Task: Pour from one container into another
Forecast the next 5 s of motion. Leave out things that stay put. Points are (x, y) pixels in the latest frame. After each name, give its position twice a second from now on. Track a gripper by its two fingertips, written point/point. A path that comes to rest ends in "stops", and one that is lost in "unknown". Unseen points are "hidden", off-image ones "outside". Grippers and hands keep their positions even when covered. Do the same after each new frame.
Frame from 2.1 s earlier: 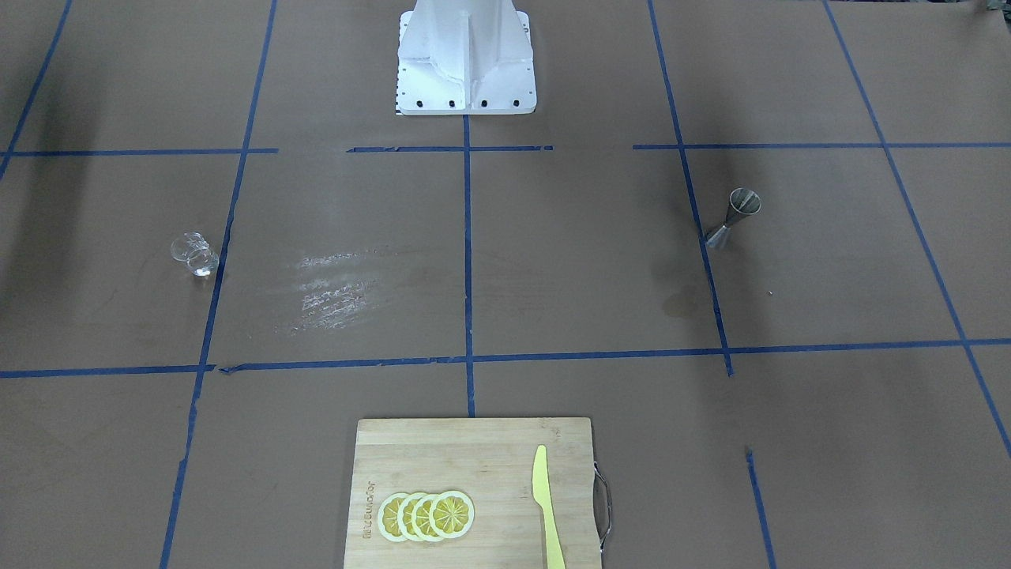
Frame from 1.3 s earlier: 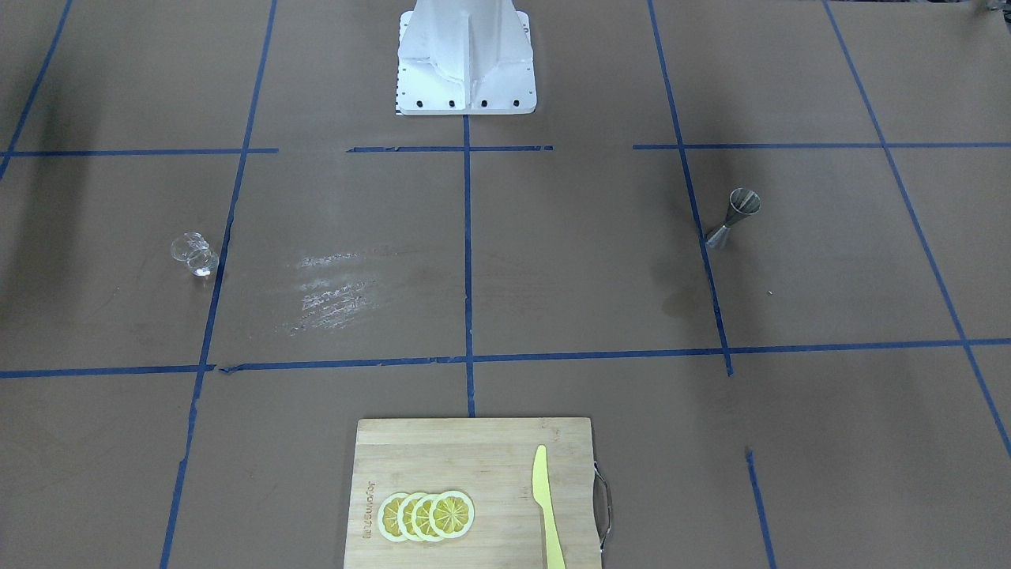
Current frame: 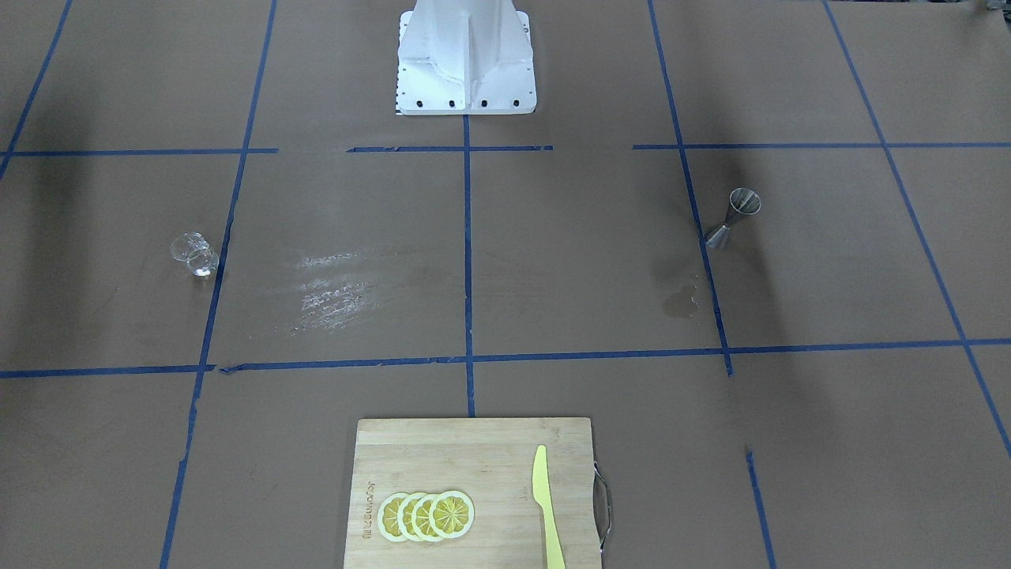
robot's left gripper: outside outside outside outside/(944, 206) (927, 227)/(866, 197) (867, 225)/(808, 201) (820, 219)/(763, 200) (801, 211)/(745, 197) (784, 210)/(729, 198) (768, 218)/(715, 206) (757, 226)/(707, 216)

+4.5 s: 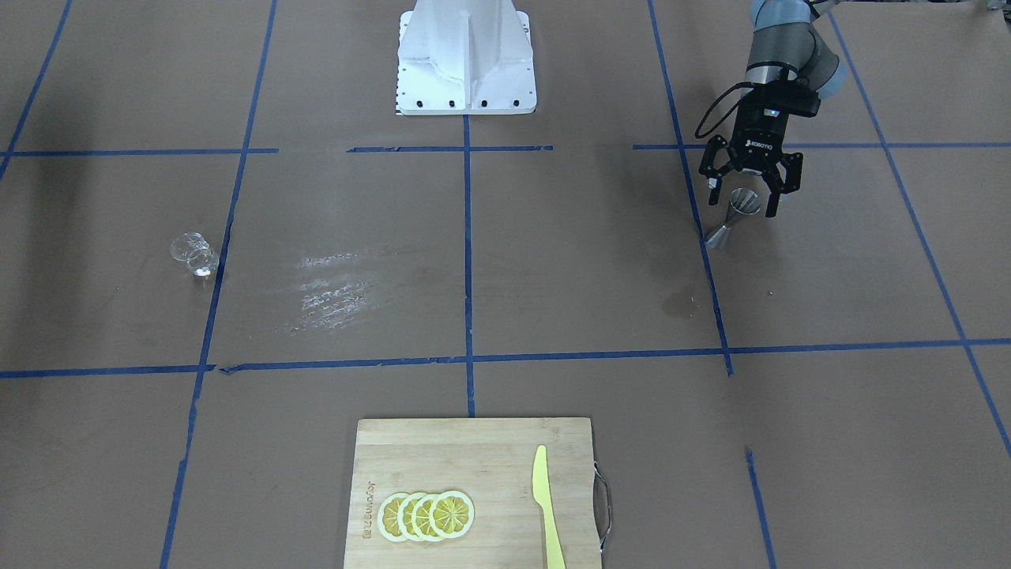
robot's left gripper: (768, 218)/(715, 206) (757, 226)/(707, 216) (744, 229)/(709, 222) stops

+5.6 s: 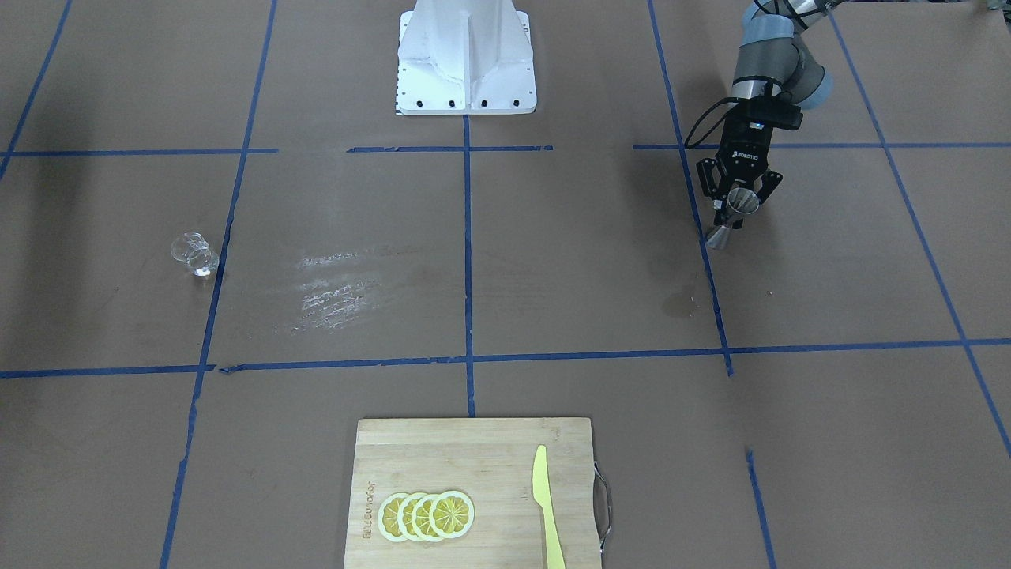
steel jigger: (733, 218) (732, 213) (732, 208) (729, 200) (723, 189) (711, 183) (667, 182) (580, 184) (525, 190) (485, 197) (452, 203)
robot's left gripper: (738, 229)/(717, 225) (733, 228)/(721, 225) (734, 223)/(722, 220) (725, 210)/(713, 206) (720, 200)/(708, 193) (713, 196)/(703, 188) (670, 198)/(662, 189) (576, 197)/(570, 185) (508, 210)/(503, 198) (462, 220)/(459, 209) (452, 219)/(449, 208)

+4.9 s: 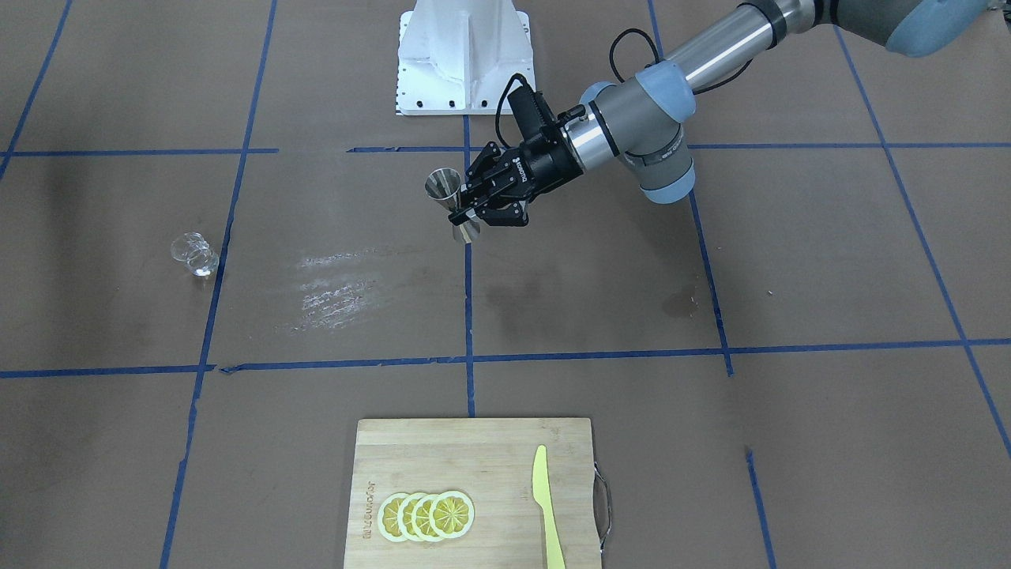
robot's right gripper: outside (32, 228)/outside (152, 248)/(85, 241) (209, 243)/(146, 237) (218, 249)/(156, 242) (216, 256)/(156, 248) (216, 257)/(158, 249) (215, 262)/(158, 253) (208, 266)/(166, 260) stops

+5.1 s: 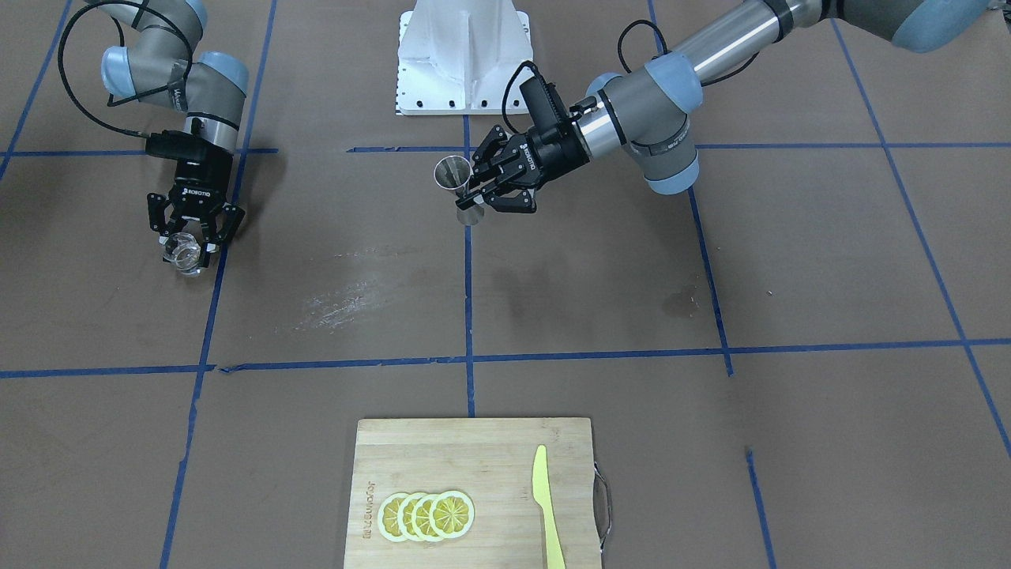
small clear glass cup: (185, 253) (193, 245) (201, 238) (210, 233) (227, 226) (258, 211) (290, 199) (324, 192) (358, 175) (385, 161) (395, 152)
robot's right gripper: (201, 269)/(170, 264) (205, 265)/(173, 261) (221, 251)/(188, 251) (225, 246)/(190, 249) (247, 239)/(211, 244) (268, 220)/(229, 225) (316, 216)/(276, 218) (343, 205)/(302, 204) (378, 192)/(338, 187) (404, 172)/(368, 164) (416, 160)/(384, 151)

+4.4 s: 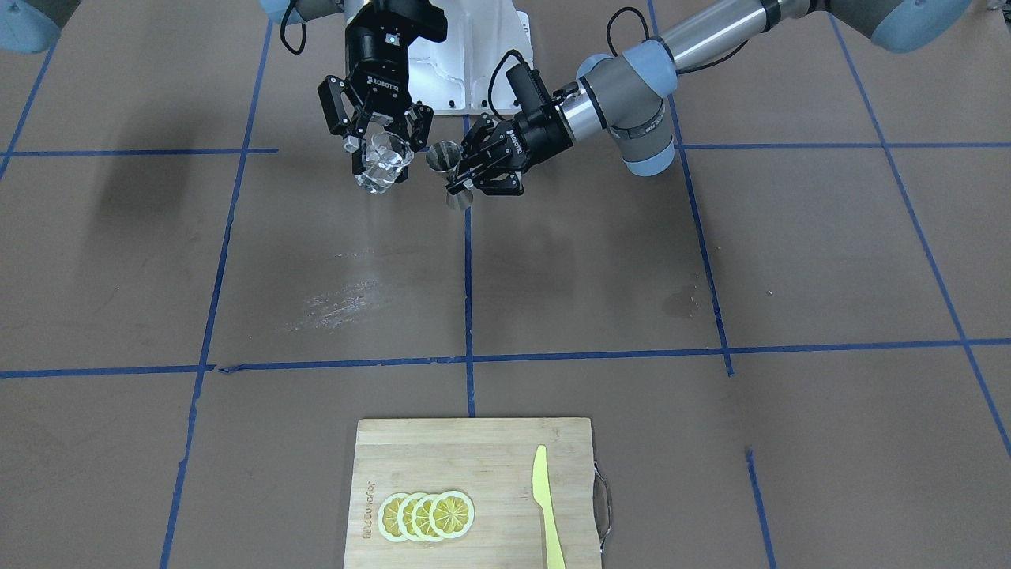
small clear glass cup: (382, 163) (392, 154) (402, 146) (404, 143) stops
robot's right gripper: (398, 178)/(361, 169) (415, 162)/(382, 153) (417, 159)/(387, 148) (416, 159)/(388, 147) (417, 158)/(391, 145) (413, 158)/(390, 143) (414, 157)/(393, 140) (412, 156)/(394, 139) (411, 155)/(395, 136) stops

